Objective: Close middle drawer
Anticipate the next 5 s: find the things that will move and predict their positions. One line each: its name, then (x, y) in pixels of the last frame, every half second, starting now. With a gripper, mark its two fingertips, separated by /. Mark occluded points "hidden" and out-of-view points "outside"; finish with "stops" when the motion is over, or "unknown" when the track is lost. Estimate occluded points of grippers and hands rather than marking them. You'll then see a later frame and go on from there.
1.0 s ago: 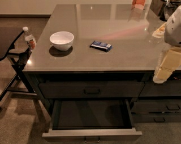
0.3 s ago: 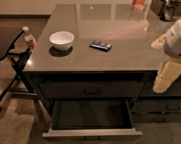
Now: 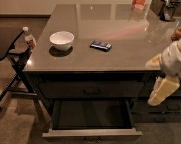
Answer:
robot gripper: (151, 104)/(146, 65) (142, 106)/(139, 89) (136, 108)/(135, 103) (133, 112)/(133, 109) (131, 117)/(131, 114) (128, 122)/(128, 120) (126, 124)/(126, 122) (121, 129)/(122, 126) (118, 135)/(118, 132) (115, 140)/(115, 138) (113, 143)/(114, 140)

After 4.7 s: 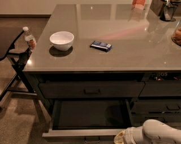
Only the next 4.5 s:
dark gray drawer with metal handle: (92, 120) (92, 120) (92, 120) (92, 120) (92, 120) (92, 116) (92, 113) (92, 110) (92, 107) (92, 105)
robot gripper: (114, 142)/(115, 140) (113, 143)/(113, 141) (112, 143)/(112, 142) (112, 143)/(112, 142) (112, 143)/(112, 142) (113, 134)/(113, 132) (113, 127)/(114, 125) (113, 121)/(114, 119) (113, 118)/(113, 116) (113, 116)/(114, 114)

